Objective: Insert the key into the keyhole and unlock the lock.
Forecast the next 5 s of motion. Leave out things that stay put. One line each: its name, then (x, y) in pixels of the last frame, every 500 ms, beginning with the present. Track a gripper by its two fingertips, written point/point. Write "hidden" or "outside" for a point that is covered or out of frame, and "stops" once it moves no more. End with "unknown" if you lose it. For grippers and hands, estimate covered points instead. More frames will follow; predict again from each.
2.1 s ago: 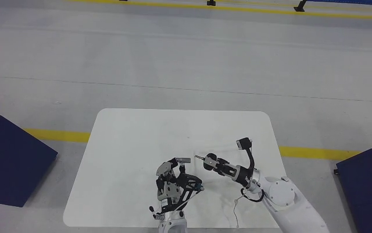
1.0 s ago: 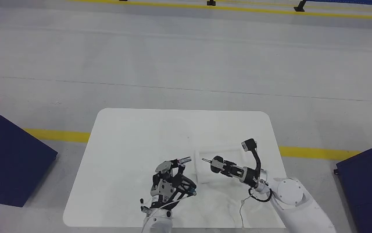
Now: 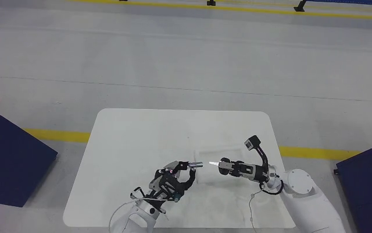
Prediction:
black chain lock with silver cylinder: (184, 176) (181, 172) (186, 179) (187, 182) (188, 186) (188, 185) stops
small silver key: (218, 164) (219, 164) (219, 164) (219, 164) (219, 164) (219, 164) (219, 164) (224, 168) (225, 172) (223, 174) (220, 175)
robot's left gripper: (178, 160)/(180, 162) (176, 158)/(178, 160) (181, 164)/(183, 166) (183, 169)/(184, 171) (185, 174)/(186, 176) (186, 169)/(187, 172) stops
robot's right gripper: (218, 163)/(218, 163) (218, 163)/(218, 163) (218, 163)/(218, 163) (218, 163)/(218, 163) (218, 163)/(218, 163) (218, 163)/(218, 163) (218, 163)/(218, 163) (224, 164)/(223, 164) (225, 173)/(225, 173) (223, 174)/(222, 174) (219, 175)/(219, 175)

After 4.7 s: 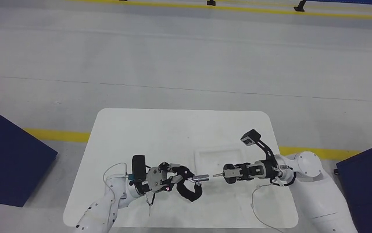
small silver key: (222, 174) (218, 175) (218, 175) (217, 177) (216, 177) (215, 178) (215, 178) (214, 177) stops
robot's right gripper: (223, 174)/(223, 174) (219, 174)/(218, 174) (218, 175)/(218, 175) (217, 177)/(217, 177) (216, 177)/(216, 177) (217, 177)/(217, 177) (215, 177)/(215, 177) (214, 177)/(214, 177) (213, 177)/(213, 177) (217, 177)/(211, 177) (236, 174)/(218, 174)

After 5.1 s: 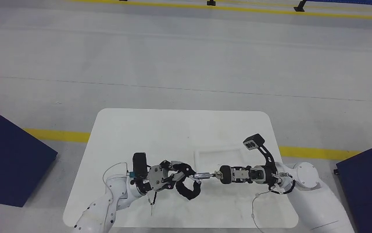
small silver key: (213, 175) (215, 176) (213, 178) (210, 180) (210, 181) (211, 182) (213, 183) (213, 183) (214, 183) (215, 181) (215, 180)
robot's right gripper: (236, 174)/(219, 174) (222, 175)/(222, 175) (220, 177)/(220, 177) (217, 180)/(217, 180) (217, 180)/(217, 180) (216, 182)/(216, 182) (219, 178)/(218, 178) (219, 179)/(219, 180) (220, 182)/(216, 186) (219, 183)/(219, 184) (222, 183)/(222, 183)

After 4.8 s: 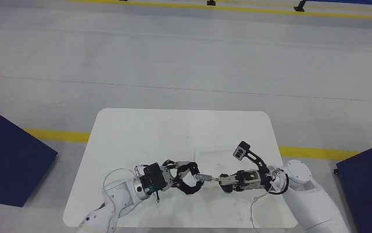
black chain lock with silver cylinder: (191, 179) (190, 179) (190, 179) (188, 178) (190, 183) (190, 183) (188, 181) (180, 170) (162, 147) (160, 151) (160, 159)
small silver key: (216, 179) (214, 181) (213, 179) (211, 177) (209, 176) (206, 177) (202, 174) (194, 158) (179, 131) (171, 142) (170, 159)
robot's left gripper: (193, 163)/(194, 164) (193, 164)/(193, 165) (193, 164)/(193, 165) (191, 163)/(192, 164) (189, 161)/(190, 162) (189, 160)/(190, 162) (189, 160)/(190, 161) (173, 143)/(174, 144) (159, 113)/(160, 114) (162, 127)/(163, 128) (163, 144)/(164, 145)
robot's right gripper: (219, 182)/(219, 182) (222, 183)/(222, 183) (217, 179)/(217, 179) (215, 176)/(215, 177) (213, 175)/(213, 176) (216, 162)/(212, 183) (244, 160)/(226, 176) stops

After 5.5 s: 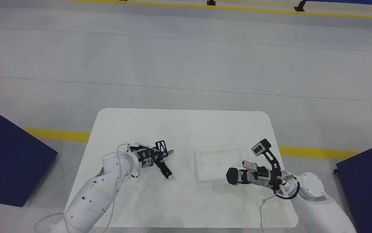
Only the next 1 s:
robot's left gripper: (158, 152)/(158, 153) (154, 141)/(163, 170) (149, 135)/(172, 171)

